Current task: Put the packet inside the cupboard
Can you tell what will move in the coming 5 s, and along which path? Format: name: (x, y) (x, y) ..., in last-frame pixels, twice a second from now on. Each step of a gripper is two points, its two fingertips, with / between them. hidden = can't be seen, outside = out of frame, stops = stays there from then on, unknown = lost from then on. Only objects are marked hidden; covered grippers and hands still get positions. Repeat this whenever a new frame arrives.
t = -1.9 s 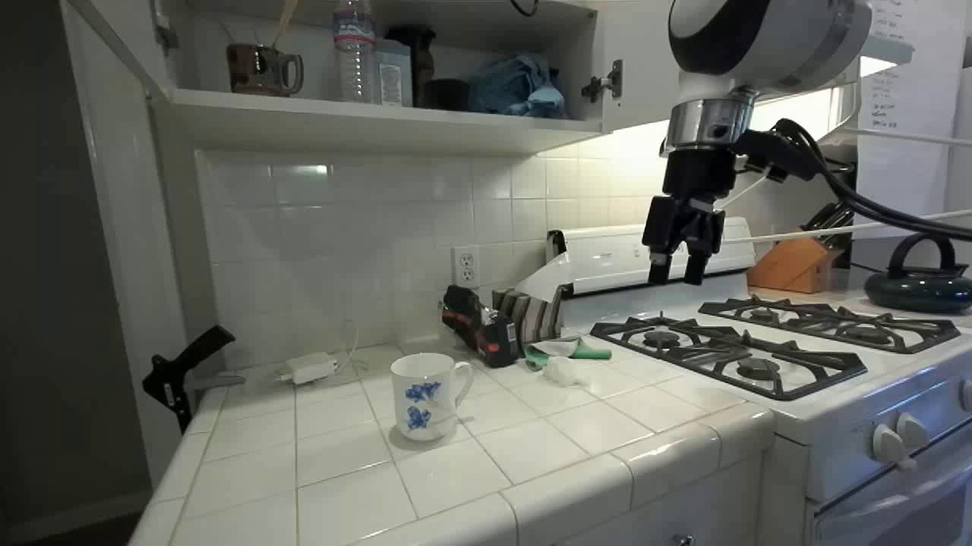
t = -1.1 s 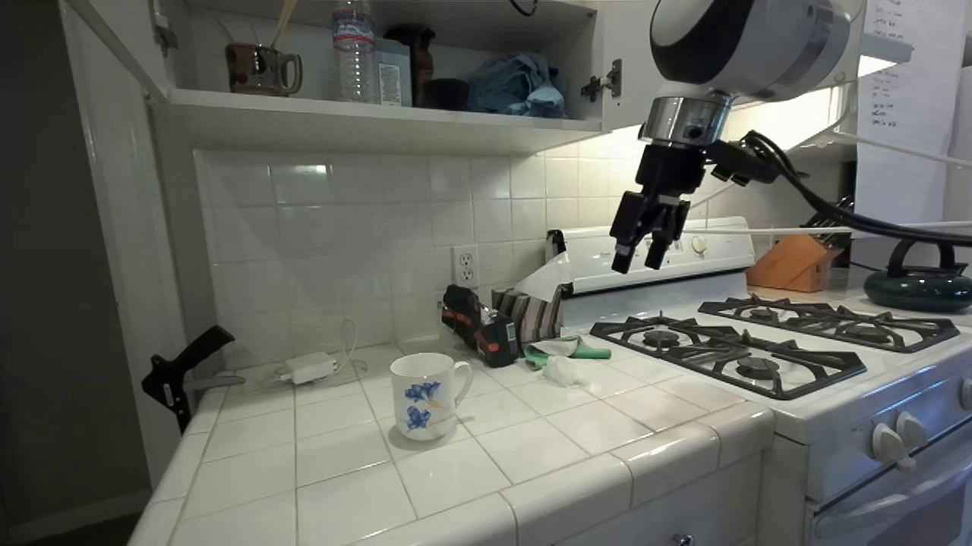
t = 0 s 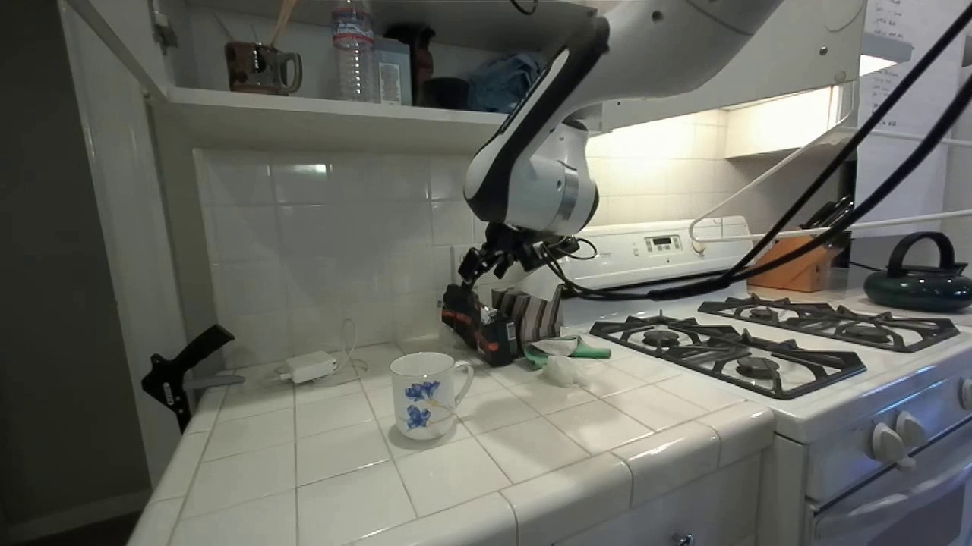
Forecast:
black and orange packet: (480, 325) (480, 325) (476, 321) (469, 316) (471, 294) (473, 280) (499, 269) (564, 266) (620, 214) (644, 127) (635, 39)
gripper: (497, 278)/(467, 291) (489, 308)/(456, 317) (477, 322)/(459, 326) (470, 315)/(469, 315) (473, 293)/(472, 293) (472, 278)/(471, 278) (501, 269)/(501, 269) (566, 268)/(566, 268) (621, 219)/(621, 219) (650, 137)/(650, 137) outside

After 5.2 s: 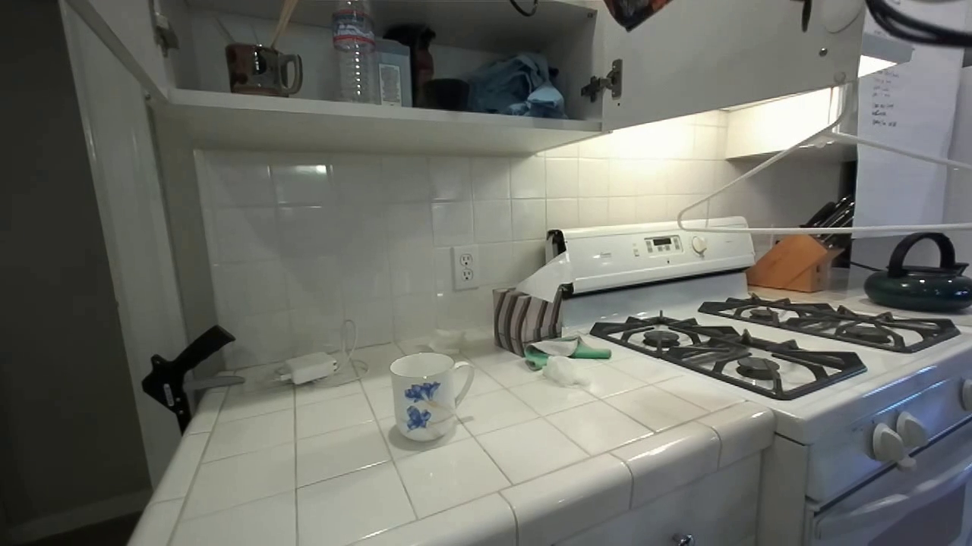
black and orange packet: (630, 3) (581, 1) (537, 6) (548, 16) (539, 23) (526, 26) (507, 34) (493, 43) (483, 50) (473, 56) (465, 57)
gripper: outside outside outside (550, 3)/(549, 3) (537, 0)/outside (526, 13)/(526, 13) (511, 26)/(510, 25) (499, 38)/(499, 38) (495, 54)/(495, 54) (479, 58)/(478, 58) (463, 61)/(463, 61)

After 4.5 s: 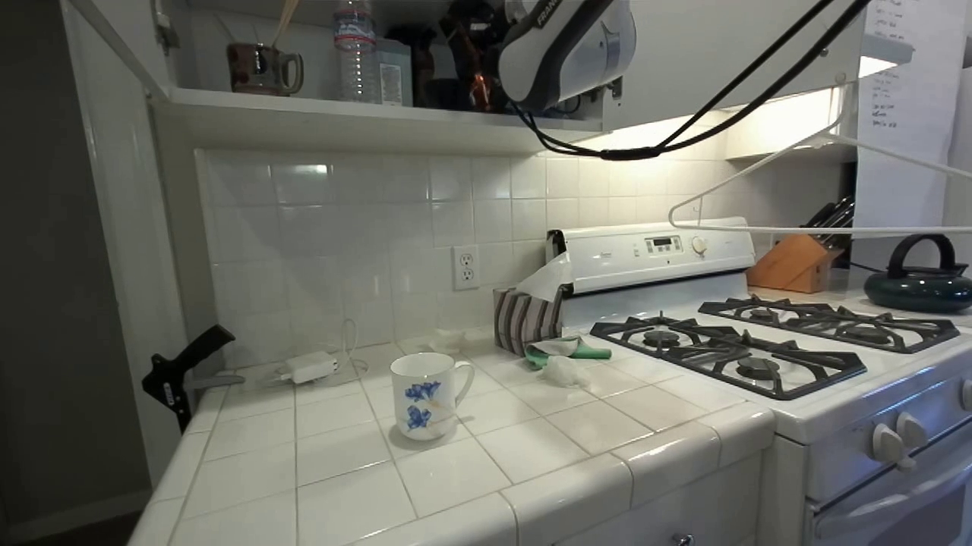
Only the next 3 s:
black and orange packet: (474, 56) (466, 57) (457, 57) (450, 58) stops
gripper: (481, 58)/(480, 58) (463, 61)/(463, 61) (466, 69)/(460, 68) (480, 76)/(450, 69) (503, 68)/(462, 56) (530, 72)/(489, 64) (560, 132)/(520, 126)

